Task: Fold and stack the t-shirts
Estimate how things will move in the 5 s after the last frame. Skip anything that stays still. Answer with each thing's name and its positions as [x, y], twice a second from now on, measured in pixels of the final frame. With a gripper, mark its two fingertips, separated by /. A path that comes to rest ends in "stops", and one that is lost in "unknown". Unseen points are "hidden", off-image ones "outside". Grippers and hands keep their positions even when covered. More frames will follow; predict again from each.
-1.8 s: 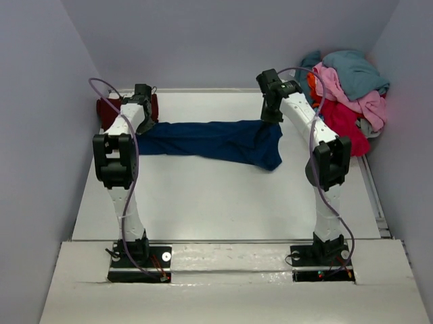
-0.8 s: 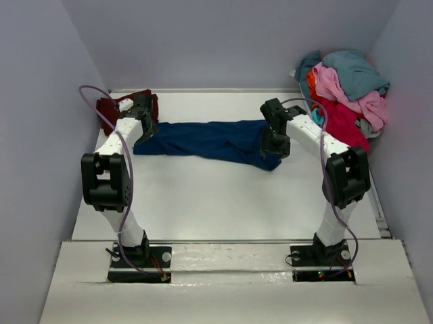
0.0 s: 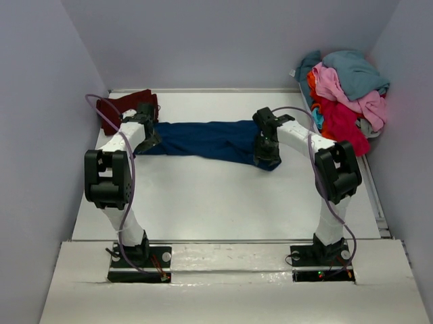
dark blue t-shirt: [214, 142] [214, 142] [214, 145] [215, 148] [218, 150] [218, 150] [218, 150] [219, 153] stops
robot's left gripper: [134, 157]/[151, 147] [134, 157]/[152, 147] [135, 159]/[152, 149] [134, 159]/[152, 149] [133, 159]/[151, 150] [133, 159]/[151, 150] [135, 163]/[153, 155] [136, 172]/[154, 162] [132, 187]/[150, 176] [127, 165]/[146, 155] [133, 170]/[151, 161]
robot's right gripper: [258, 164]/[268, 165] [262, 167]/[263, 168] [272, 169]/[273, 169] [277, 177]/[278, 177] [276, 176]/[280, 177] [258, 171]/[262, 172] [258, 179]/[262, 180] [263, 185]/[268, 186] [272, 185]/[277, 186] [265, 166]/[270, 167] [262, 168]/[267, 169]

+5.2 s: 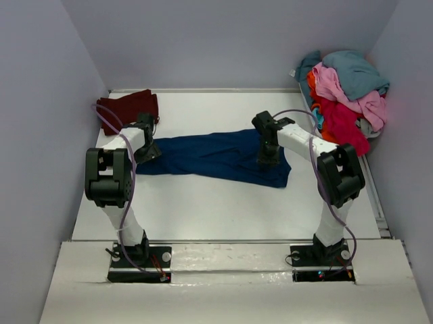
robot's right gripper: [262, 167]/[268, 168] [261, 163]/[269, 164] [262, 163]/[264, 163] [263, 164]/[266, 164] [266, 169]/[270, 170] [260, 155]/[264, 156] [261, 160]/[266, 161] [261, 163]/[264, 164] [262, 164]/[262, 164] [260, 151]/[260, 151] [254, 141]/[254, 141]

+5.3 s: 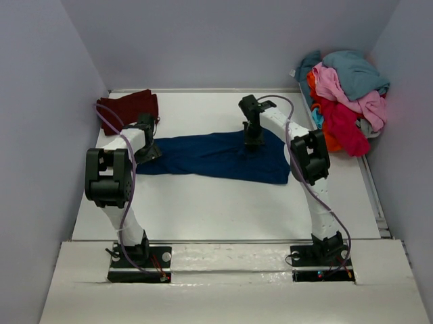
robot's right gripper: [250, 151]/[251, 151] [246, 147]/[253, 147] [247, 142]/[248, 142] [247, 142]/[248, 142] [250, 151]/[251, 151] [249, 145]/[254, 145] [249, 145]/[254, 145] [249, 148]/[253, 148] stops

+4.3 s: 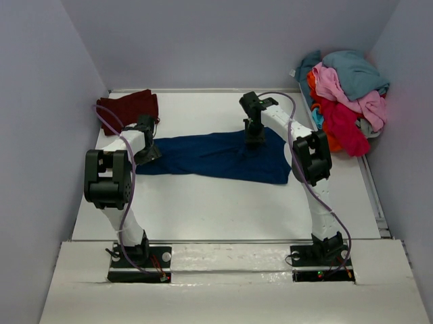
robot's right gripper: [250, 148]/[254, 148] [250, 149]/[253, 149] [250, 149]/[251, 149] [248, 139]/[248, 139] [242, 143]/[243, 143] [241, 142]/[241, 142] [239, 135]/[239, 135] [235, 138]/[241, 138] [236, 130]/[248, 129] [246, 139]/[258, 138] [251, 149]/[260, 149]

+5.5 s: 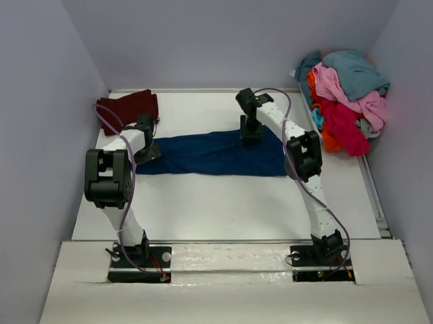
robot's right gripper: [246, 143]/[254, 143] [248, 146]/[256, 146] [250, 146]/[258, 146] [249, 148]/[257, 148] [246, 142]/[254, 142] [245, 144]/[253, 144] [241, 139]/[249, 139] [238, 136]/[246, 136] [229, 126]/[238, 125] [243, 133]/[250, 133] [255, 121]/[262, 122]

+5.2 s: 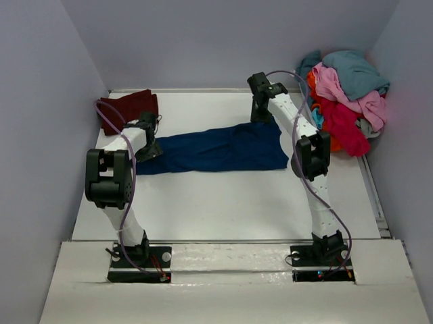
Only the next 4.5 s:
robot's left gripper: [133, 167]/[152, 159] [133, 167]/[152, 159] [133, 167]/[152, 159] [133, 167]/[152, 159] [133, 167]/[152, 159] [133, 167]/[152, 159] [133, 167]/[152, 159] [131, 164]/[150, 156] [132, 156]/[152, 148] [142, 160]/[161, 155]
robot's right gripper: [257, 123]/[264, 124] [256, 129]/[262, 130] [255, 131]/[261, 132] [260, 133]/[260, 133] [263, 127]/[263, 127] [267, 113]/[267, 113] [260, 122]/[273, 122] [264, 135]/[276, 136] [257, 155]/[269, 155] [259, 165]/[271, 165]

